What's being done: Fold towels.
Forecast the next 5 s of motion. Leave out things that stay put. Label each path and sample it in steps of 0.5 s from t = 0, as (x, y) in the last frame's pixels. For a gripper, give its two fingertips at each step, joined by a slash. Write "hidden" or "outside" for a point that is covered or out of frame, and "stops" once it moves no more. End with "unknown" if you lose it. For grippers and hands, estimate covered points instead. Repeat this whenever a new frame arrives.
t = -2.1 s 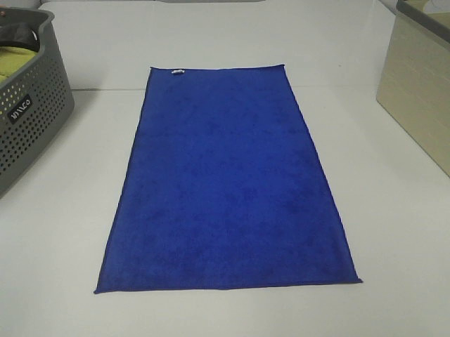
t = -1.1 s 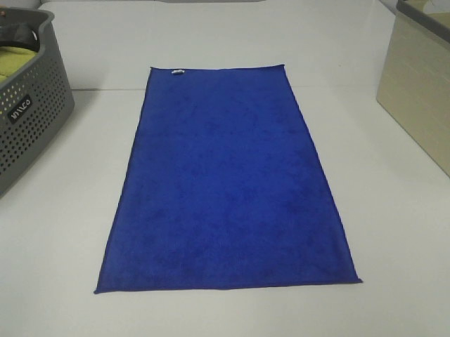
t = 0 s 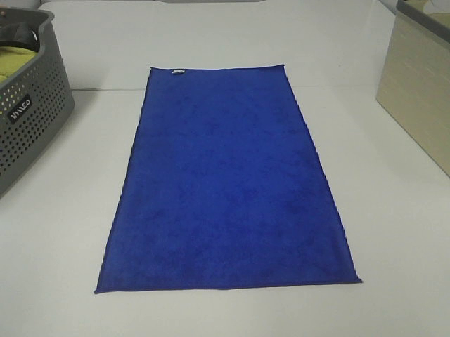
left gripper: outside outside outside outside outside outside outside (66, 202)/(30, 227) (76, 213)/(42, 237) (95, 234)/(63, 257) (104, 235)/(73, 256)
right gripper: outside outside outside outside outside outside outside (410, 207)/(449, 226) (393, 211)/(432, 230) (362, 218)/(400, 238) (335, 221)/(373, 239)

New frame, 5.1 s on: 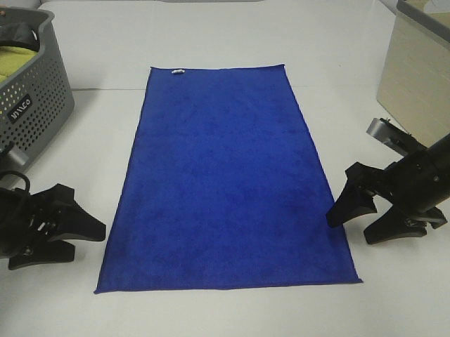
blue towel: (224, 187) (224, 187) (223, 188) (225, 201) (226, 219) (226, 185) (226, 154) (227, 134) (226, 127) (227, 134) (226, 136)
left gripper: (105, 232)/(75, 253) (132, 244)/(105, 261) (130, 256)/(119, 266) (107, 282)/(102, 289) (88, 307)/(83, 316) (99, 216)/(96, 224) (123, 133)/(119, 140) (146, 79)/(143, 84) (149, 71)/(146, 76) (151, 72)/(149, 78) (156, 76)/(150, 81)
right gripper: (329, 222)/(367, 239) (301, 235)/(338, 252) (311, 247)/(325, 255) (337, 275)/(343, 280) (362, 309)/(367, 316) (341, 214)/(346, 220) (315, 130)/(319, 135) (293, 78)/(296, 82) (288, 79)/(293, 83) (284, 82)/(294, 87) (283, 90)/(312, 96)

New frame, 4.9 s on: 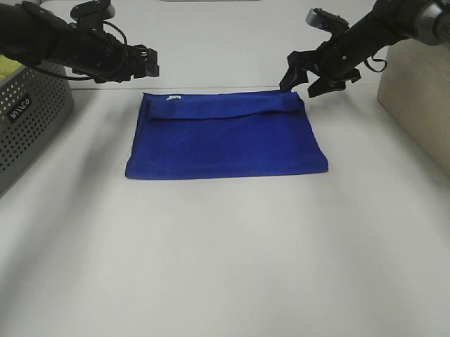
blue towel: (226, 136) (226, 136) (226, 136) (226, 136) (224, 139) (221, 155) (219, 178) (218, 168) (221, 160) stops
left gripper: (157, 69)/(155, 74) (147, 121)/(118, 130) (155, 141)/(119, 151) (168, 153)/(129, 162) (154, 166)/(135, 172) (132, 188)/(128, 191) (115, 200)/(111, 202) (123, 175)/(119, 177) (137, 148)/(133, 149) (146, 143)/(132, 148) (152, 145)/(124, 156)
right gripper: (281, 88)/(310, 95) (297, 98)/(328, 107) (297, 121)/(328, 131) (293, 148)/(325, 159) (300, 150)/(318, 156) (315, 174)/(320, 176) (322, 203)/(327, 204) (311, 172)/(316, 174) (299, 152)/(304, 152) (297, 143)/(313, 144) (300, 138)/(330, 140)

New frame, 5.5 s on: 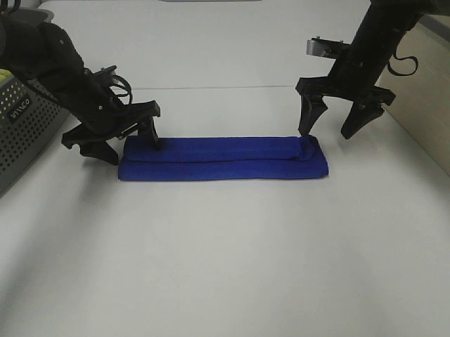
blue towel: (223, 159) (220, 159) (195, 155) (210, 152) (221, 152) (226, 156) (226, 156) (226, 156) (229, 156) (235, 156) (236, 156)
left gripper: (157, 148)/(117, 164) (145, 154)/(139, 157) (122, 128)/(117, 129) (181, 108)/(176, 110) (232, 102)/(218, 109) (257, 105)/(225, 124) (223, 66)/(190, 87) (190, 30)/(157, 52) (189, 33)/(156, 55) (186, 38)/(152, 58) (183, 42)/(148, 60)
right gripper: (303, 134)/(346, 137) (303, 134)/(346, 137) (303, 135)/(346, 137) (302, 135)/(345, 137) (301, 135)/(345, 138) (291, 132)/(333, 138) (241, 117)/(277, 134) (195, 106)/(224, 133) (218, 127)/(244, 150) (244, 123)/(271, 143) (278, 104)/(312, 117)

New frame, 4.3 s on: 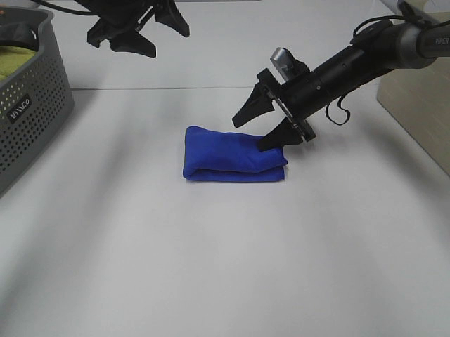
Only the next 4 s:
right gripper: (236, 125)/(260, 148) (255, 120)/(284, 136) (307, 83)/(347, 93) (343, 57)/(392, 63) outside outside outside outside outside

